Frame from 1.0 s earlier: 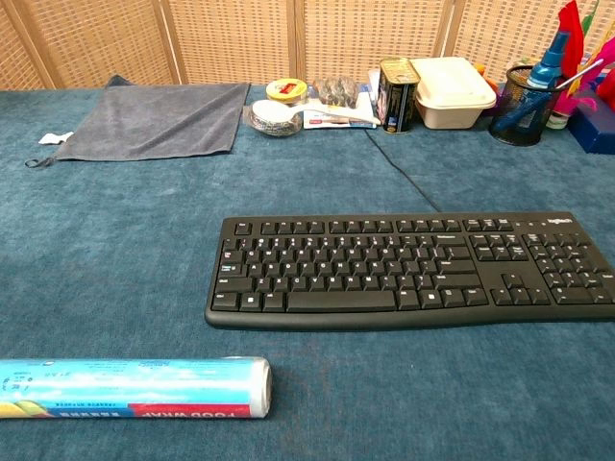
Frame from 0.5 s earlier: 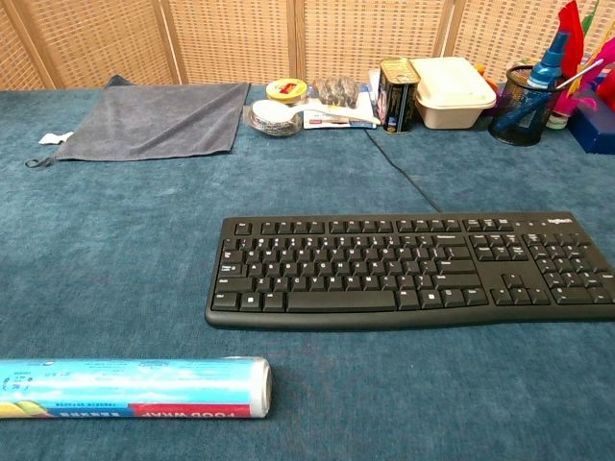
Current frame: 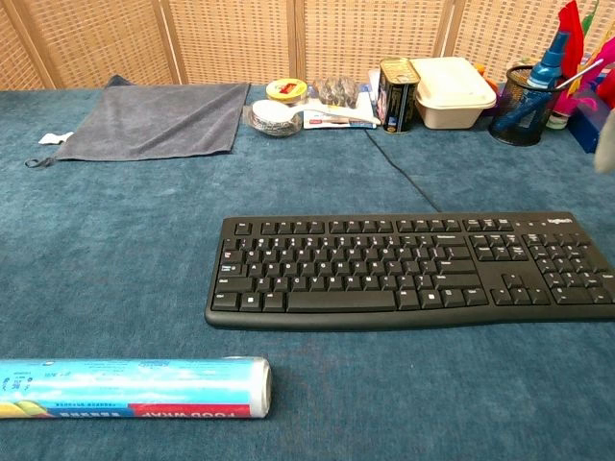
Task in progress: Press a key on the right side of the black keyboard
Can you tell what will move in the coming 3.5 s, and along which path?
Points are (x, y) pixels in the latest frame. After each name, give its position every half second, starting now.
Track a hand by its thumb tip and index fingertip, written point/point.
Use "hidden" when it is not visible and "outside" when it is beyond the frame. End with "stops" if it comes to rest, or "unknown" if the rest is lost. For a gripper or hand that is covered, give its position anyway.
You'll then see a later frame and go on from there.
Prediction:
robot hand: (612, 132)/(602, 169) (540, 180)/(554, 214) (519, 209)/(540, 236) (516, 223)/(540, 247) (517, 229)/(543, 253) (522, 218)/(547, 242) (530, 199)/(553, 224) outside

